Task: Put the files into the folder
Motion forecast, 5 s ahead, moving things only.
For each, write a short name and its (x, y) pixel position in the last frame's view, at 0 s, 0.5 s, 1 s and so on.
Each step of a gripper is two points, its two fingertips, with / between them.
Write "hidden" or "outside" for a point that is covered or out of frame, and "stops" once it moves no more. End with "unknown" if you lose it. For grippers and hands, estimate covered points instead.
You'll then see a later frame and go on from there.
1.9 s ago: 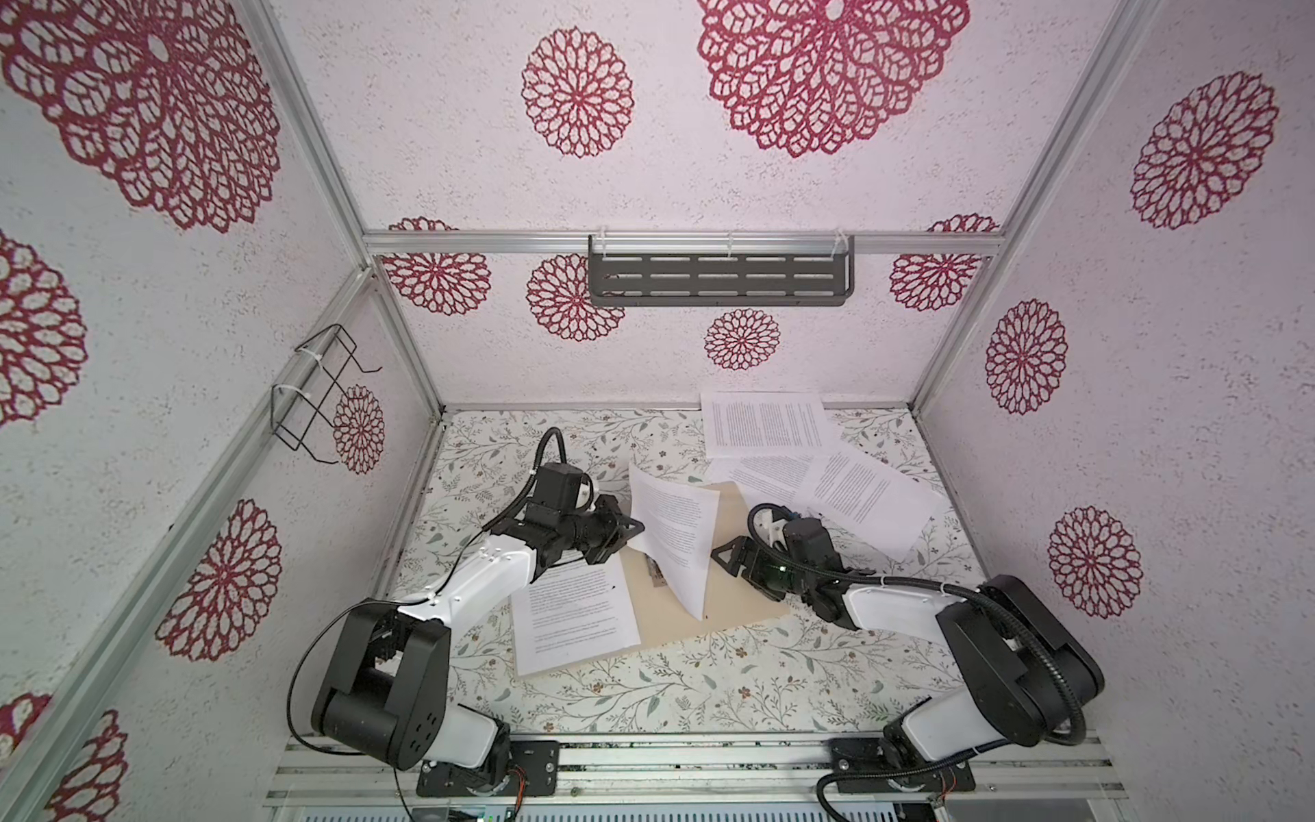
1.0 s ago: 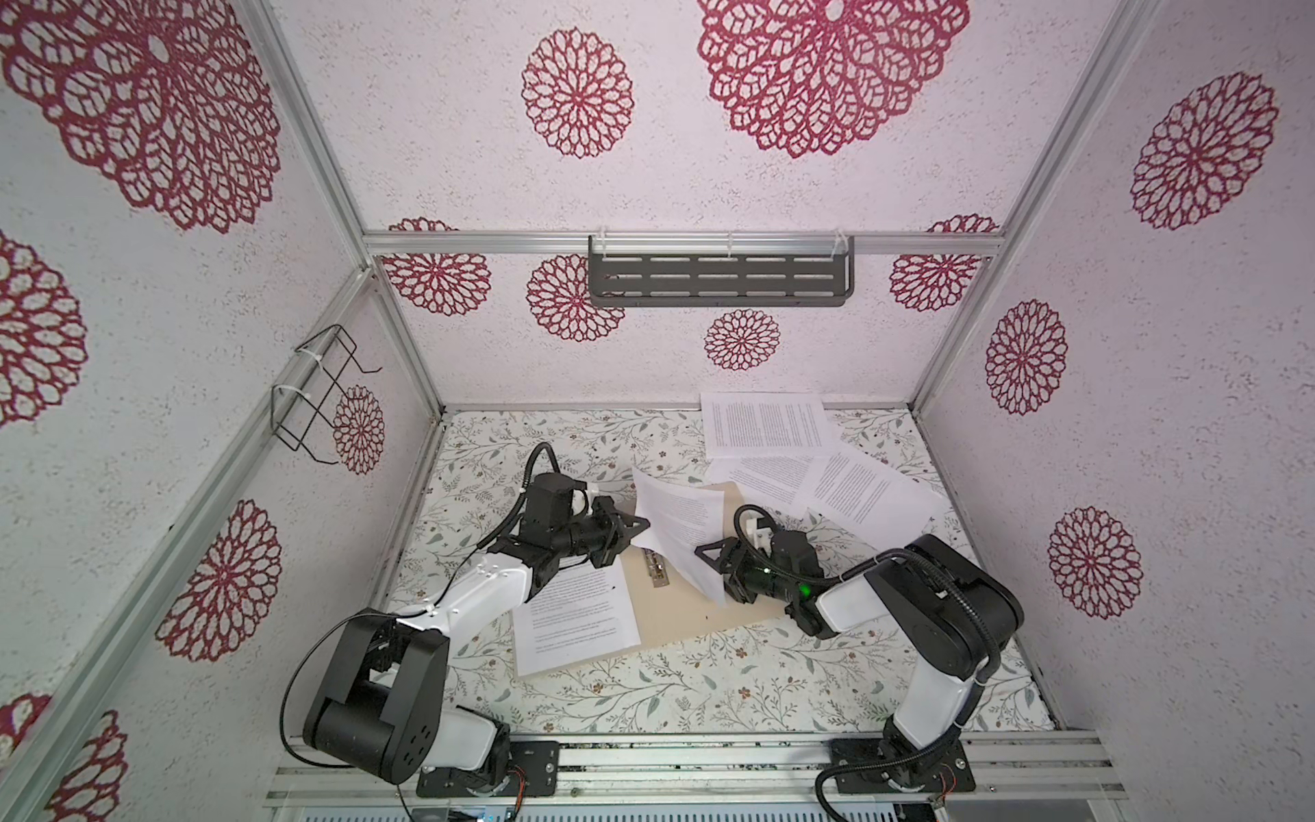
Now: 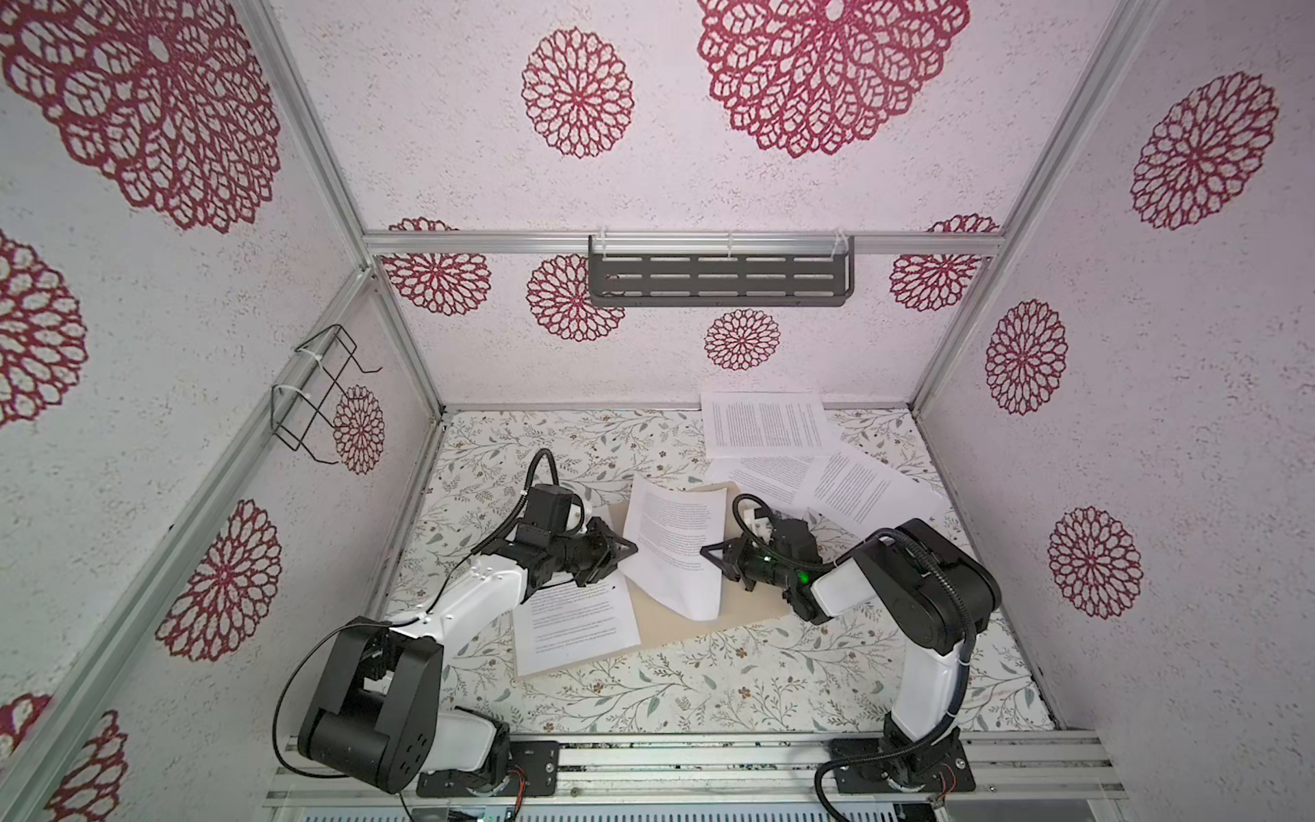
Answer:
printed white paper sheet: (676, 547) (693, 545) (710, 543) (716, 552) stops
robot's left gripper: (631, 554)/(636, 547) (577, 535)/(607, 517) (545, 540)/(589, 523) (543, 543)/(584, 524) (548, 542)/(588, 523) (556, 544)/(593, 525) stops
robot's right gripper: (703, 549)/(703, 550) (727, 515)/(728, 515) (750, 525)/(751, 525) (743, 536)/(744, 536) (737, 543)/(738, 543) (738, 546)/(740, 546) (739, 544)/(740, 544) (736, 545)/(737, 545) (731, 545)/(740, 546) (732, 531)/(775, 533) (644, 552)/(687, 545)

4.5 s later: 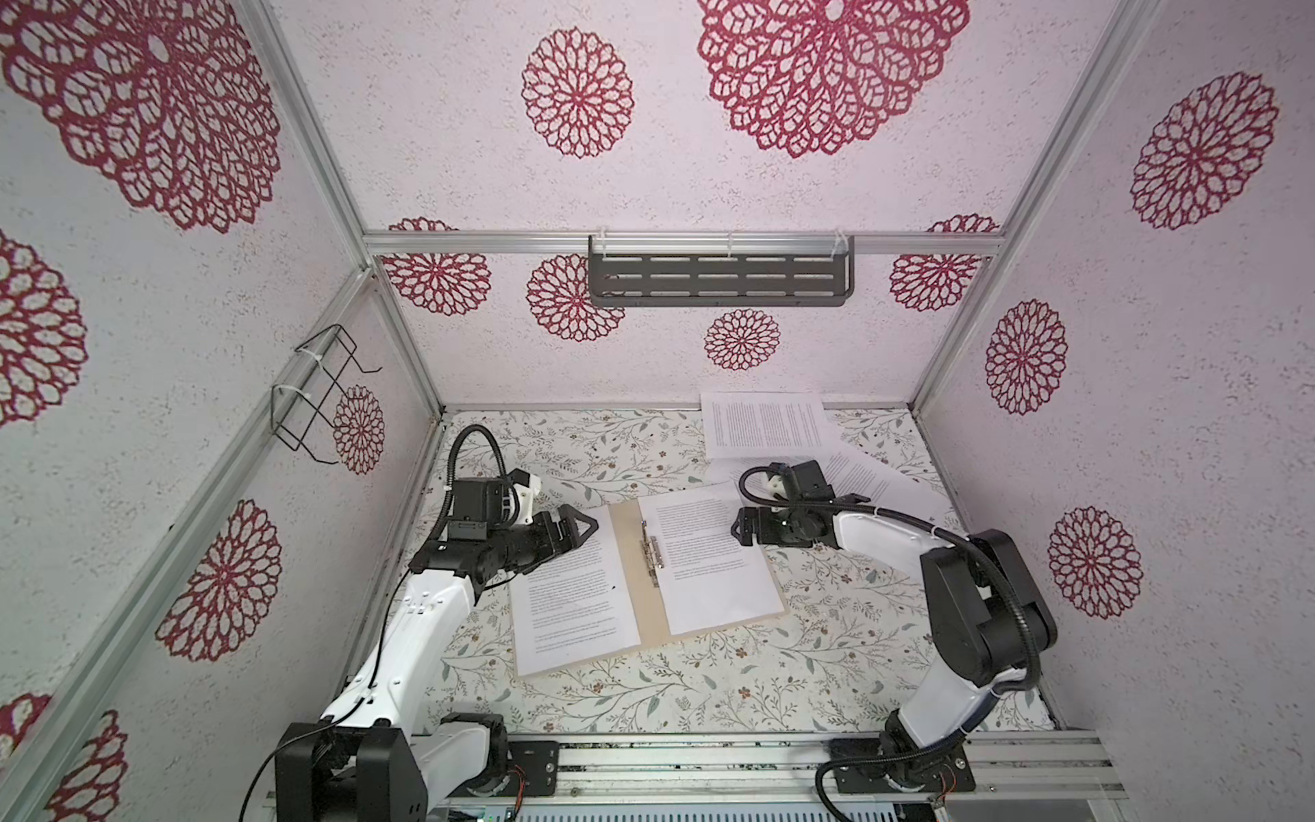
printed white paper sheet: (871, 497) (871, 497) (871, 497) (871, 497) (871, 497) (871, 497) (871, 497) (871, 497) (841, 514) (823, 526) (819, 533)
printed white paper sheet: (571, 590) (571, 590) (571, 590) (565, 591) (553, 593) stops
tan folder with metal clip: (643, 573) (643, 573) (643, 573) (636, 575) (625, 577) stops
robot's left gripper: (561, 545)/(597, 525) (559, 544)/(595, 525) (559, 544)/(595, 524) (559, 543)/(595, 524) (558, 542)/(594, 523) (545, 542)/(582, 518) (574, 538)/(606, 515) (638, 519)/(671, 509) (649, 488)/(683, 481) (661, 490)/(696, 483) (739, 526)/(779, 524)
robot's right gripper: (732, 531)/(775, 533) (644, 552)/(687, 545) (627, 559)/(665, 556) (614, 565)/(653, 562) (596, 574)/(637, 571) (692, 497)/(737, 502) (847, 448)/(885, 474) (879, 459)/(912, 488) (862, 481)/(892, 514) (803, 549)/(839, 578) (834, 502)/(873, 528)

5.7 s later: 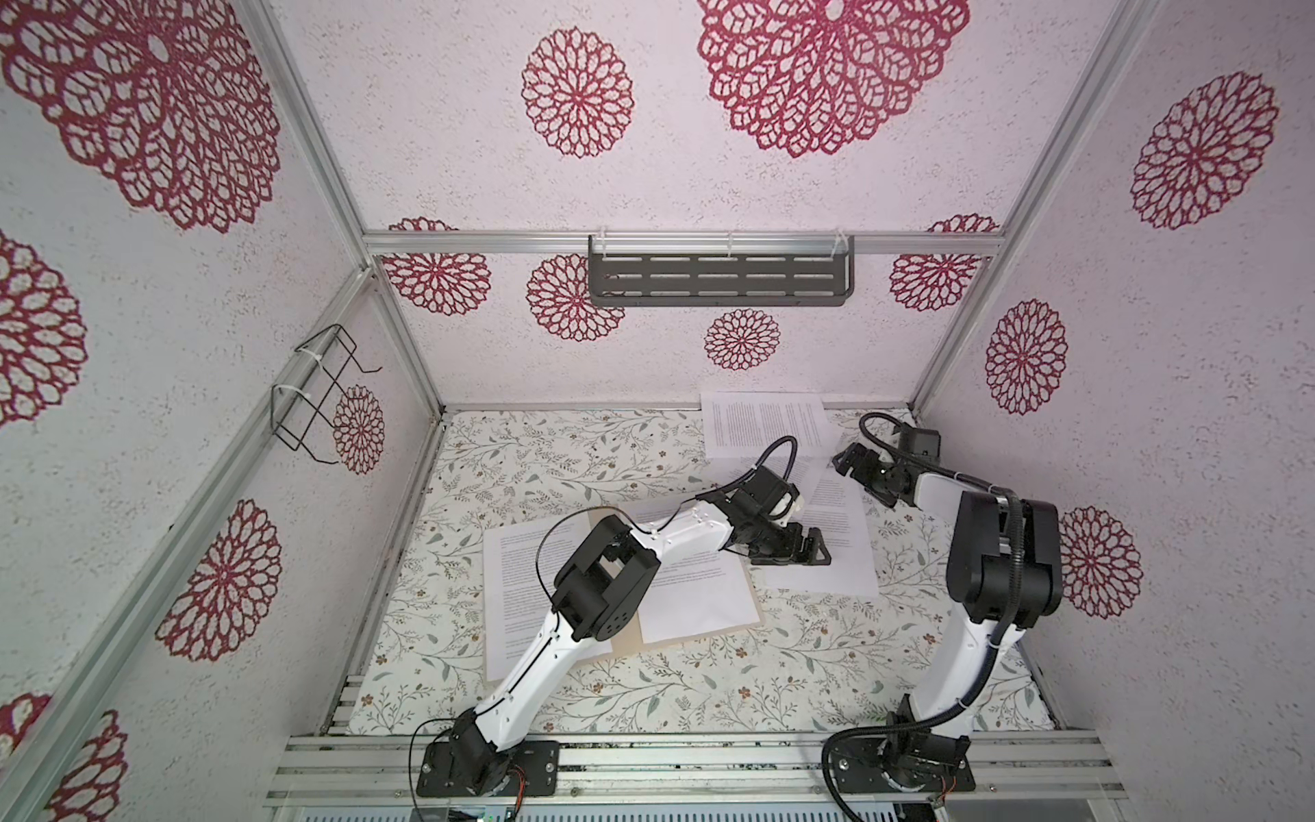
printed white paper sheet: (816, 538) (812, 545) (810, 549) (810, 549) (810, 549) (810, 549) (810, 547) (809, 543) (807, 540) (804, 540) (852, 520)
robot's left gripper: (789, 562)/(830, 562) (775, 569)/(814, 569) (774, 569)/(813, 568) (773, 569)/(810, 568) (772, 569)/(810, 567) (772, 569)/(809, 566) (772, 568)/(807, 565) (771, 568)/(806, 563) (769, 567)/(804, 562) (768, 566)/(803, 561) (779, 486)/(808, 479)
robot's right gripper: (836, 458)/(869, 482) (828, 457)/(859, 475) (820, 480)/(854, 496) (825, 489)/(862, 506) (818, 475)/(856, 486) (810, 504)/(848, 517) (815, 525)/(841, 546) (826, 535)/(840, 546) (834, 533)/(846, 543) (840, 541)/(842, 542) (872, 514)/(873, 515)

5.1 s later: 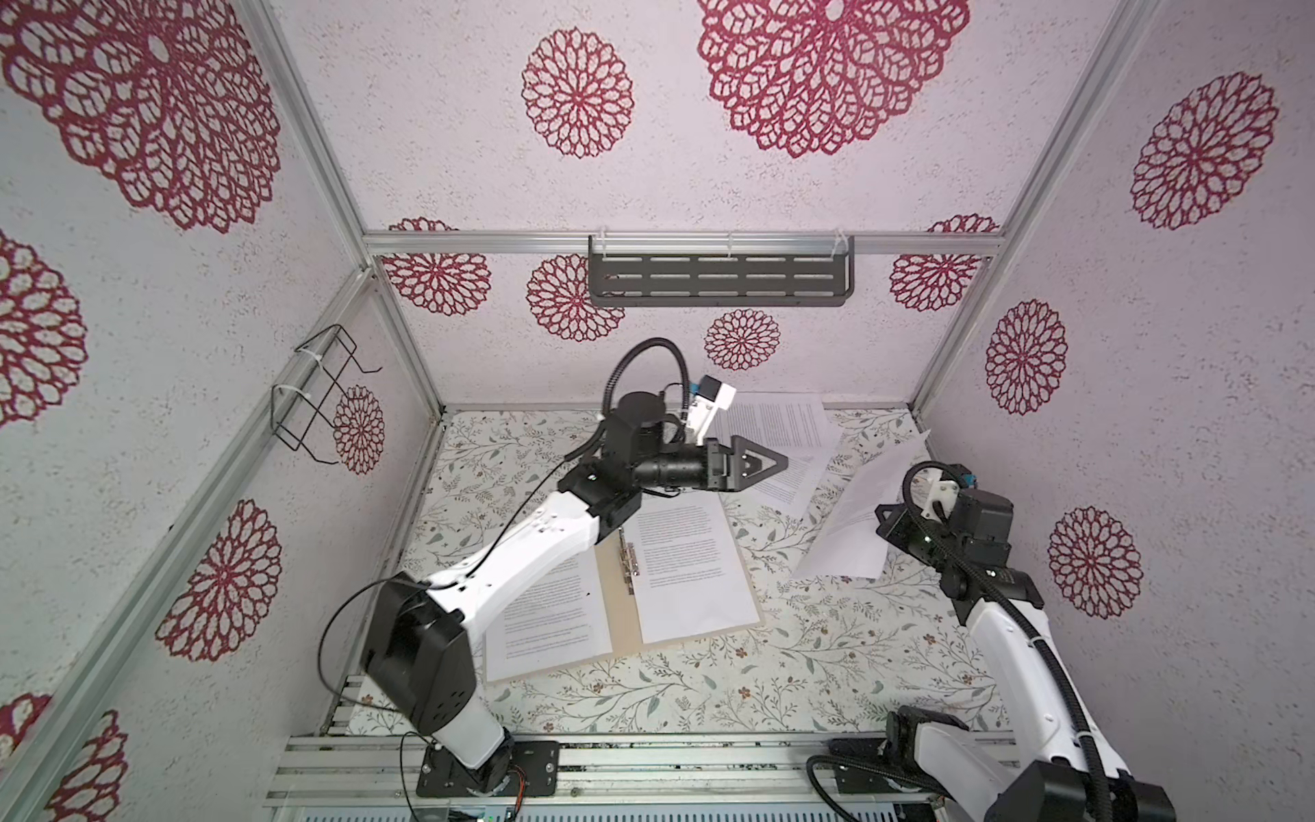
printed white paper sheet: (863, 516) (842, 471) (723, 462) (703, 533) (697, 552) (693, 561) stops
robot's left gripper: (759, 463)/(784, 461) (600, 487)/(646, 494) (535, 529)/(591, 531) (542, 537)/(597, 541) (538, 560)/(592, 563) (546, 565)/(600, 569) (555, 569)/(607, 574) stops
robot's right gripper: (879, 509)/(880, 510) (824, 461)/(826, 461) (716, 459)/(717, 459) (747, 516)/(748, 516) (731, 538)/(732, 538) (732, 553)/(733, 553) (724, 556)/(725, 556) (721, 558)/(722, 558) (716, 557)/(717, 557) (715, 559)/(716, 559) (715, 562)/(725, 565)

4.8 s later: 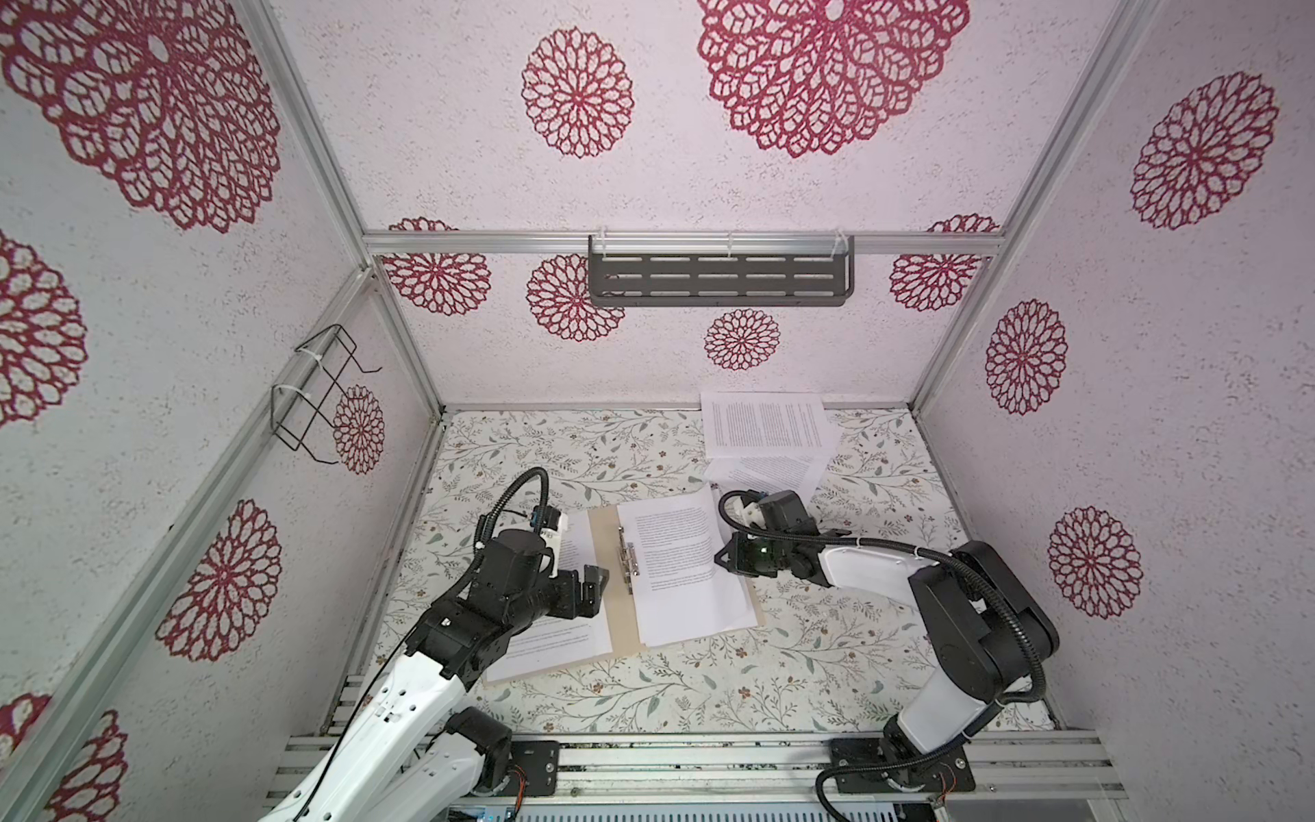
robot's right gripper: (714, 559)/(717, 560) (716, 560)/(730, 562) (716, 555)/(729, 557) (714, 556)/(727, 558) (718, 546)/(760, 550) (778, 459)/(811, 487) (770, 431)/(784, 462) (779, 433)/(790, 464) (778, 423)/(787, 454) (781, 421)/(785, 446) (783, 413)/(786, 434)

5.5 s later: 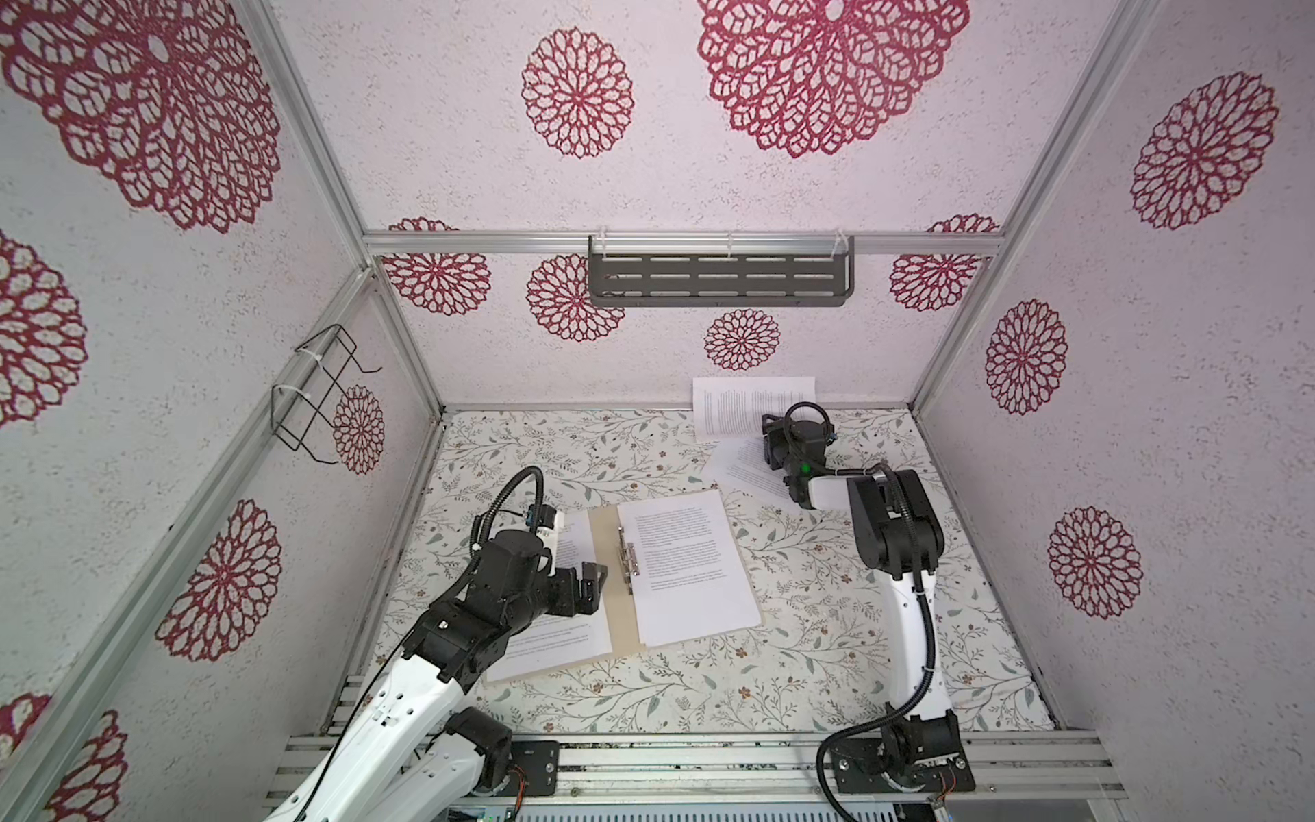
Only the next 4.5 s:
printed white paper sheet: (754, 407) (750, 412) (756, 425) (752, 441) (739, 455) (726, 468) (711, 516) (713, 545) (703, 552) (694, 559)
robot's right gripper: (767, 413)/(768, 431) (762, 426)/(762, 435) (773, 441)/(773, 442) (791, 431)/(792, 432) (796, 428)/(797, 428) (736, 442)/(738, 442) (743, 506)/(744, 506) (744, 535)/(745, 535) (731, 534)/(732, 533) (721, 538)/(722, 537)

